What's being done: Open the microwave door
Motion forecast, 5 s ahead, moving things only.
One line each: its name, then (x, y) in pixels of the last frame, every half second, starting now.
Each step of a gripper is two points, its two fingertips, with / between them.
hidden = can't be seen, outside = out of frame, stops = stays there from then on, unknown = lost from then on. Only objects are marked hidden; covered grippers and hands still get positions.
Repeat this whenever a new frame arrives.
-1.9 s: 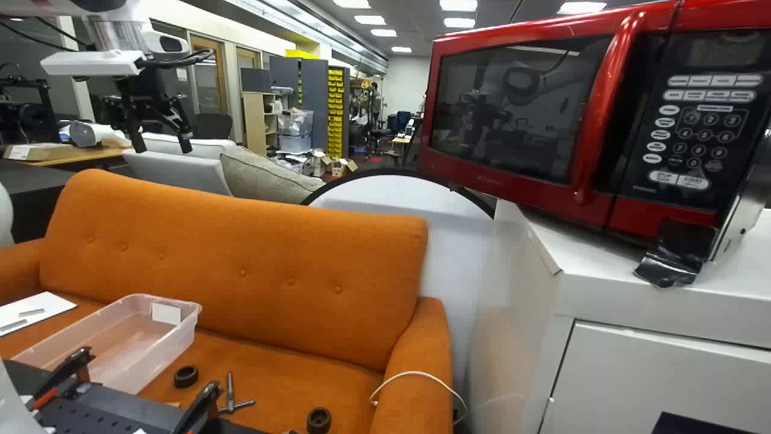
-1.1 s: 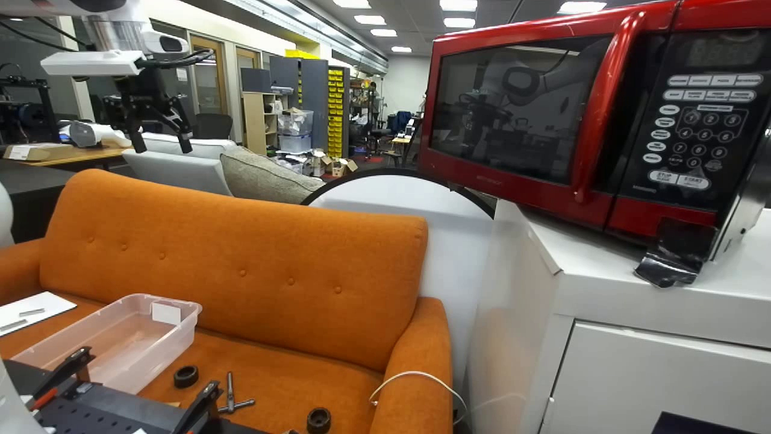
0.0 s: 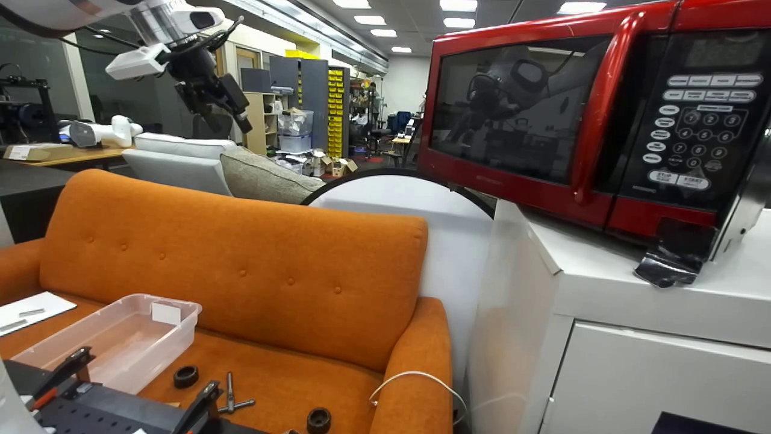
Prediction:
black robot gripper: (217, 130)/(246, 131) (219, 130)/(247, 131) (240, 124)/(265, 125) (289, 110)/(308, 109) (318, 101)/(334, 99) (326, 100)/(341, 98) (382, 86)/(399, 81) (428, 73)/(447, 66) (457, 73)/(479, 63) (495, 82)/(526, 70) (544, 91)/(592, 73)

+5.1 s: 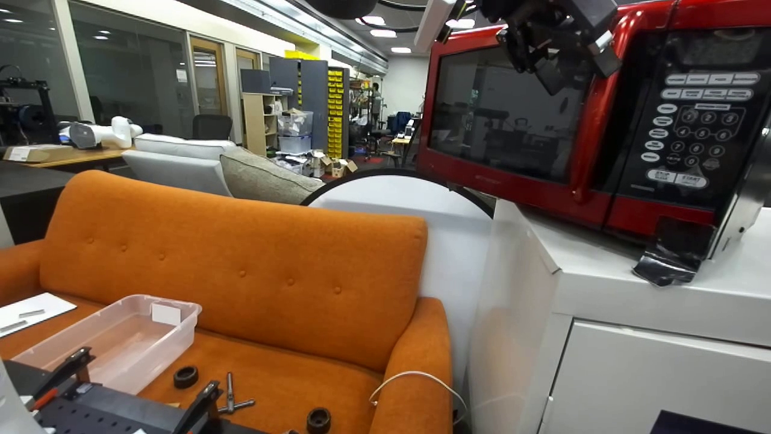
red microwave door: (538, 111) (538, 111) (538, 111) (538, 111) (538, 111) (538, 111) (538, 111) (537, 111) (532, 110) (523, 109) (516, 108)
black robot gripper: (557, 93)/(610, 74) (553, 101)/(606, 88) (567, 107)/(630, 90) (585, 113)/(661, 111) (583, 116)/(633, 118) (585, 120)/(611, 125) (585, 122)/(608, 127) (584, 122)/(607, 127) (577, 121)/(601, 126) (563, 117)/(587, 124) (550, 115)/(573, 122)

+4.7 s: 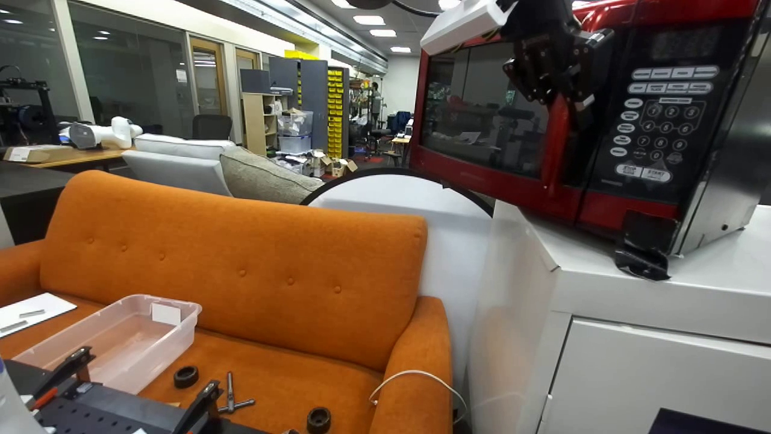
red microwave door: (518, 108) (514, 108) (511, 108) (501, 108) (493, 108) (477, 106) (448, 101) (418, 98) (430, 98) (455, 99) (454, 99)
black robot gripper: (557, 116)/(579, 123) (545, 115)/(568, 122) (534, 113)/(557, 121) (509, 109)/(532, 118) (492, 108)/(515, 118) (461, 106)/(483, 117) (416, 105)/(436, 117) (380, 105)/(402, 116) (385, 113)/(420, 113) (403, 106)/(454, 95) (410, 101)/(462, 86)

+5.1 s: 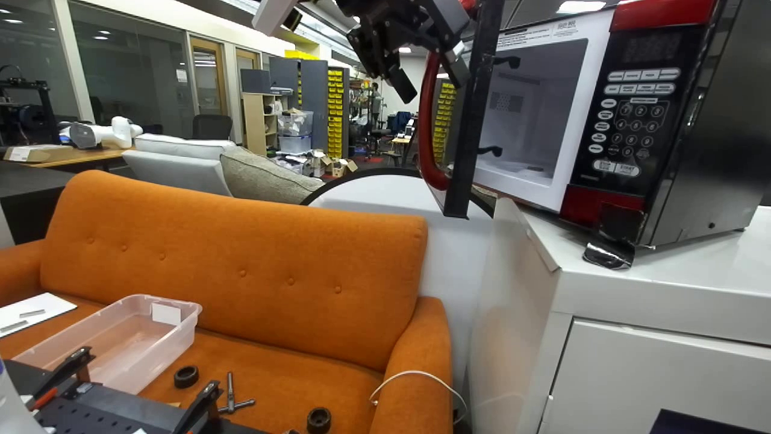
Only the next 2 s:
black robot gripper: (410, 100)/(463, 84) (411, 85)/(475, 64) (399, 93)/(463, 70) (389, 97)/(455, 75) (347, 115)/(423, 96)

